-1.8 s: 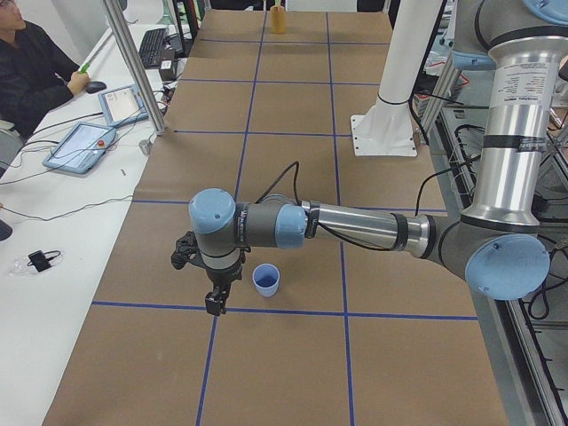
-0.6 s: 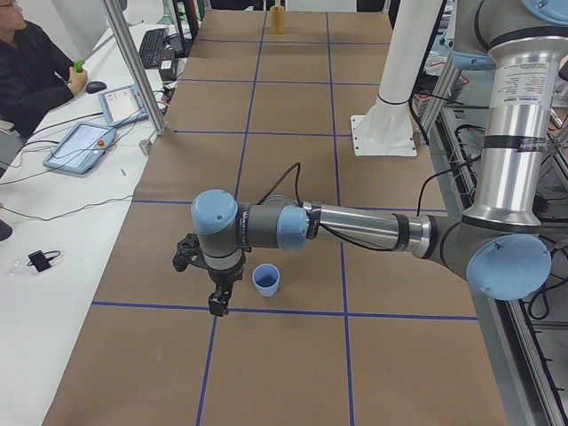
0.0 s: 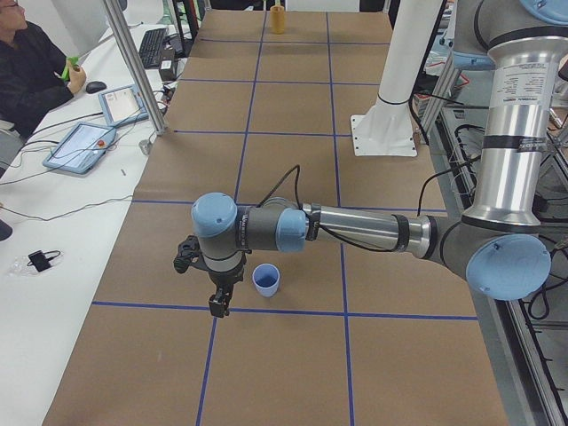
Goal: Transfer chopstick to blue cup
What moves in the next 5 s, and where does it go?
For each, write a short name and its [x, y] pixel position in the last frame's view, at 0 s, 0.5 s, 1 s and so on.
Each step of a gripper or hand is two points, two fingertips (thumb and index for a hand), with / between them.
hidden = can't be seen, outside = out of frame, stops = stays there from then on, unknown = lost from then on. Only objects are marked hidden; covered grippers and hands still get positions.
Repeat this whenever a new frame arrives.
blue cup: [266, 280] [266, 280] [266, 280] [266, 280] [258, 263] [245, 238] [232, 213] [230, 170] [235, 128] [248, 123] [254, 122]
human hand on the left: [72, 67]/[82, 69] [74, 68]/[84, 74] [75, 68]/[85, 76] [71, 70]/[83, 77] [76, 73]/[87, 79] [84, 76]/[95, 82] [93, 80]/[103, 84] [97, 82]/[108, 86] [89, 85]/[100, 88] [54, 89]/[62, 94] outside
robot's left gripper: [225, 312]/[239, 281] [228, 312]/[240, 281] [246, 304]/[253, 275] [258, 304]/[264, 276] [263, 304]/[268, 281] [262, 289]/[262, 288] [238, 241]/[238, 239] [223, 171]/[223, 170] [236, 129]/[236, 128] [250, 124]/[250, 124] [256, 127]/[256, 127]

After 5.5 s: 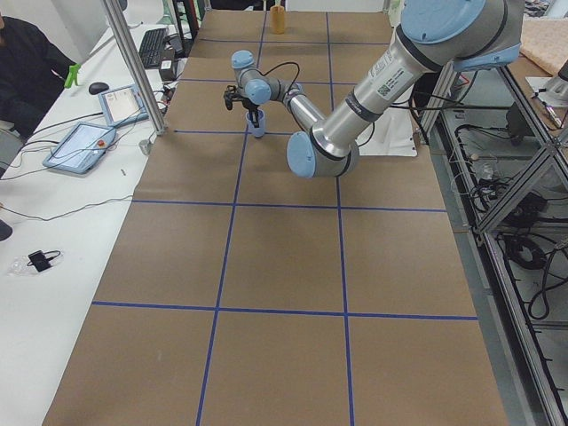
human hand on the left: outside outside outside outside outside outside outside [63, 23]/[68, 22] [42, 15]/[45, 20] [43, 53]/[48, 57] [46, 93]/[52, 95]
robot's left gripper: [257, 127]/[257, 127] [257, 129]/[257, 122] [250, 123]/[249, 107] [245, 128]/[243, 110] [236, 127]/[235, 109] [233, 125]/[231, 107] [232, 125]/[231, 106] [232, 125]/[231, 106] [235, 128]/[234, 109] stops
robot's right gripper: [285, 1]/outside [285, 1]/outside [285, 2]/outside [283, 1]/outside outside outside outside outside stops

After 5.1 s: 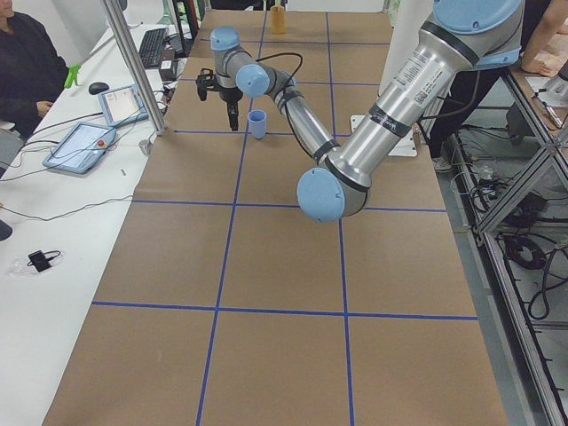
pink chopstick: [278, 11] [278, 11] [278, 11] [275, 9] [274, 7] [273, 4] [272, 2] hidden hidden [240, 22] [244, 39]
robot's left gripper: [235, 130]/[234, 111] [235, 130]/[234, 111] [235, 129]/[234, 110] [235, 129]/[234, 110] [235, 129]/[234, 110] [236, 128]/[235, 109] [237, 128]/[236, 109] [237, 133]/[236, 113] [233, 136]/[232, 116] [218, 148]/[220, 127] [217, 154]/[219, 132]
robot's right gripper: [272, 4]/[286, 4] [273, 6]/[285, 6] [276, 8]/[282, 8] [278, 8]/[280, 8] [279, 5]/[280, 5] [278, 1]/[280, 1] outside outside outside outside [260, 27]/[261, 27]

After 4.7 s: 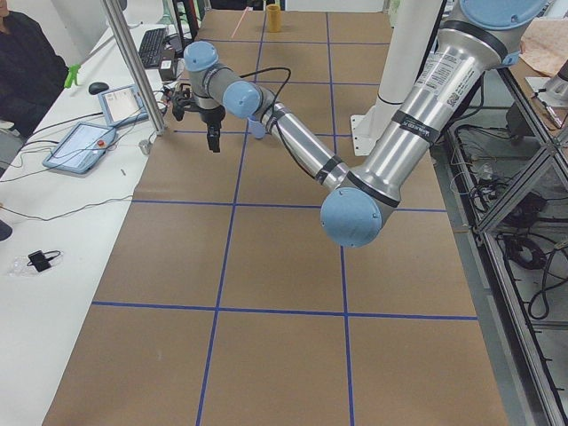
pink chopstick: [240, 22] [247, 53] [254, 76] [259, 86] [263, 93] [265, 100] [265, 107] [264, 112] hidden hidden [265, 114]
human hand on the left: outside outside outside outside [68, 85]/[75, 90] [74, 86]/[81, 90] [83, 87]/[92, 92] [90, 88]/[98, 92] stops
robot's left gripper: [217, 152]/[219, 130] [217, 156]/[219, 134] [217, 166]/[219, 143] [215, 169]/[218, 147] [215, 170]/[217, 148] [214, 170]/[217, 148] [214, 170]/[216, 148] [213, 169]/[215, 146] [207, 170]/[212, 147] [203, 194]/[212, 170] [203, 245]/[216, 219]
robot's right gripper: [250, 8]/[252, 8] [263, 40]/[264, 40] [263, 62]/[264, 62] [268, 75]/[269, 74] [271, 82]/[272, 82] [273, 90]/[274, 90] [272, 96]/[273, 95] [266, 93]/[273, 89] [254, 57]/[261, 55] [255, 32]/[258, 28] [263, 12]/[264, 6]

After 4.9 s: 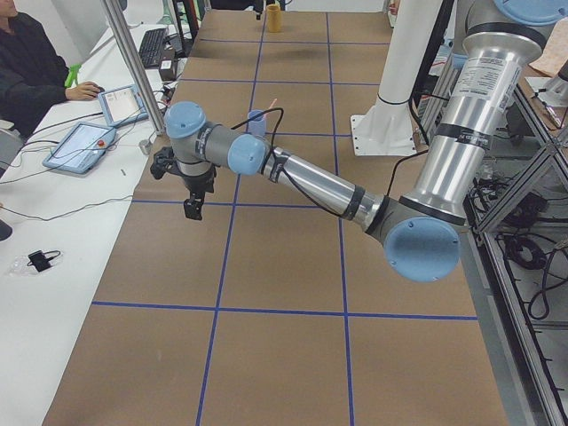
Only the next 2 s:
robot's left gripper: [199, 227]/[211, 202] [218, 282]/[230, 253] [226, 304]/[236, 274] [225, 311]/[233, 280] [226, 314]/[233, 282]
robot's right gripper: [260, 17]/[262, 12] [272, 5]/outside [278, 5]/outside [279, 3]/outside outside

